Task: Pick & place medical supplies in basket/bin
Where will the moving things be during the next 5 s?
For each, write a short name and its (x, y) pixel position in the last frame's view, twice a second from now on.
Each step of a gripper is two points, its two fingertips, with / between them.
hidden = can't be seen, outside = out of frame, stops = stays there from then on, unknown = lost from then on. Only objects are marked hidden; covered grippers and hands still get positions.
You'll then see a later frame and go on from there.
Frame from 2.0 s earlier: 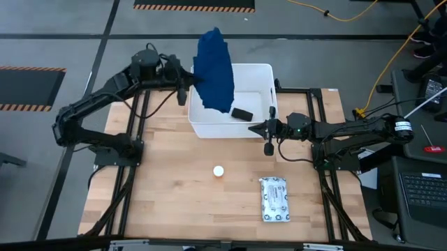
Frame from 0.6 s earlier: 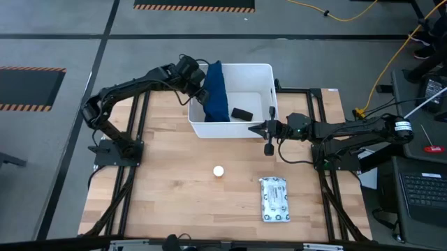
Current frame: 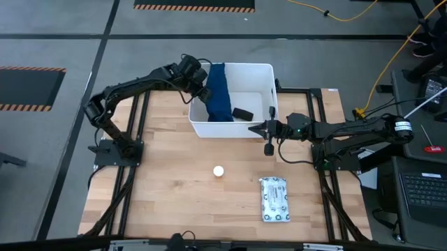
dark blue cloth: (219, 95) (221, 102) stops
robot's left gripper: (211, 97)/(212, 97) (210, 96)/(212, 98) (207, 87)/(210, 91) (189, 75)/(190, 79) (187, 98)/(187, 98) (198, 129)/(198, 129) (201, 147)/(201, 147) (202, 157)/(202, 157) (204, 152)/(203, 161) (208, 160)/(206, 171) (211, 165)/(209, 176)
robot's right gripper: (248, 129)/(249, 128) (249, 129)/(249, 128) (249, 129)/(249, 128) (249, 129)/(249, 128) (248, 134)/(248, 133) (248, 134)/(248, 134) (248, 135)/(248, 134) (249, 137)/(249, 137) stops

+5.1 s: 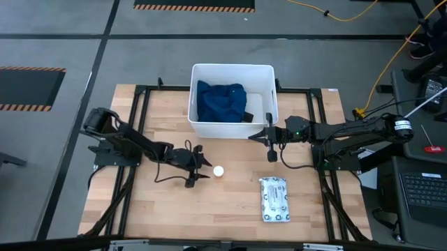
amber pill bottle with white cap: (219, 172) (220, 173) (221, 174) (221, 172) (222, 173) (222, 172) (217, 167) (207, 155) (200, 146) (205, 126) (213, 99)
robot's left gripper: (212, 167)/(210, 177) (218, 170)/(216, 180) (222, 171)/(220, 181) (223, 168)/(222, 178) (225, 169)/(223, 178) (225, 170)/(223, 178) (221, 163)/(220, 171) (210, 151)/(208, 160) (202, 141)/(201, 151) (208, 120)/(208, 130) (212, 91)/(213, 100)

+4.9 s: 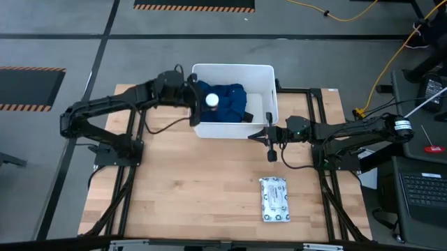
amber pill bottle with white cap: (212, 102) (214, 90) (217, 94) (217, 94) (217, 95) (217, 94) (217, 94) (220, 93) stops
robot's left gripper: (214, 97)/(215, 106) (214, 86)/(216, 94) (217, 91)/(219, 97) (216, 93)/(219, 99) (216, 92)/(219, 99) (220, 91)/(222, 99) (214, 90)/(216, 99) (211, 89)/(214, 99) (211, 84)/(213, 92) (202, 99)/(202, 101) (191, 119)/(191, 119)

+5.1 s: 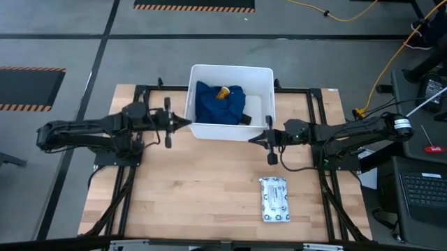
robot's left gripper: (192, 122)/(192, 122) (192, 130)/(192, 130) (192, 134)/(192, 134) (192, 135)/(192, 135) (192, 136)/(192, 136) stops
robot's right gripper: (249, 142)/(249, 142) (252, 143)/(252, 143) (260, 163)/(260, 163) (275, 188)/(275, 188) (278, 209)/(278, 209) (274, 219)/(274, 218) (274, 224)/(276, 215) (273, 228)/(275, 216) (269, 224)/(271, 213) (267, 218)/(270, 208) (268, 212)/(269, 212)

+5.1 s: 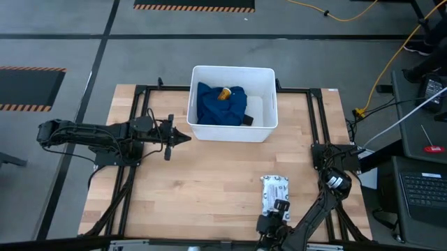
white patterned wipes packet: (275, 198) (271, 199) (258, 196) (248, 182) (244, 159) (241, 130) (243, 101) (245, 97) (249, 95) (253, 100) (253, 105)
robot's right gripper: (269, 212)/(269, 212) (267, 211)/(267, 210) (260, 201)/(260, 201) (258, 179)/(258, 179) (257, 155)/(257, 155) (252, 122)/(252, 122) (253, 86)/(253, 86) (253, 85)/(253, 85) (254, 90)/(254, 90) (256, 100)/(256, 100) (252, 106)/(252, 106)

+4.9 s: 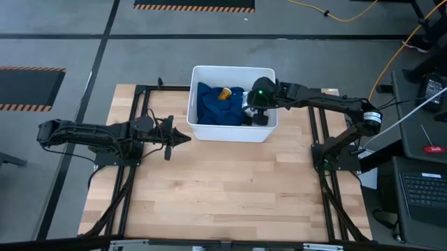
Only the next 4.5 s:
white patterned wipes packet: (253, 105) (251, 106) (250, 107) (251, 108) (252, 110) (257, 112) stops
robot's left gripper: (191, 139)/(191, 139) (191, 139)/(191, 139) (191, 139)/(191, 139) (191, 139)/(191, 139) (191, 139)/(191, 139) (190, 136)/(190, 136) (181, 132)/(181, 132) (171, 130)/(171, 130) (173, 130)/(173, 130) (175, 125)/(175, 125)
robot's right gripper: (252, 103)/(252, 103) (247, 107)/(247, 107) (246, 106)/(246, 105) (247, 107)/(247, 106) (250, 113)/(251, 108) (249, 107)/(251, 99) (250, 102)/(250, 102) (250, 133)/(250, 132) (254, 156)/(254, 156) (258, 157)/(258, 157)

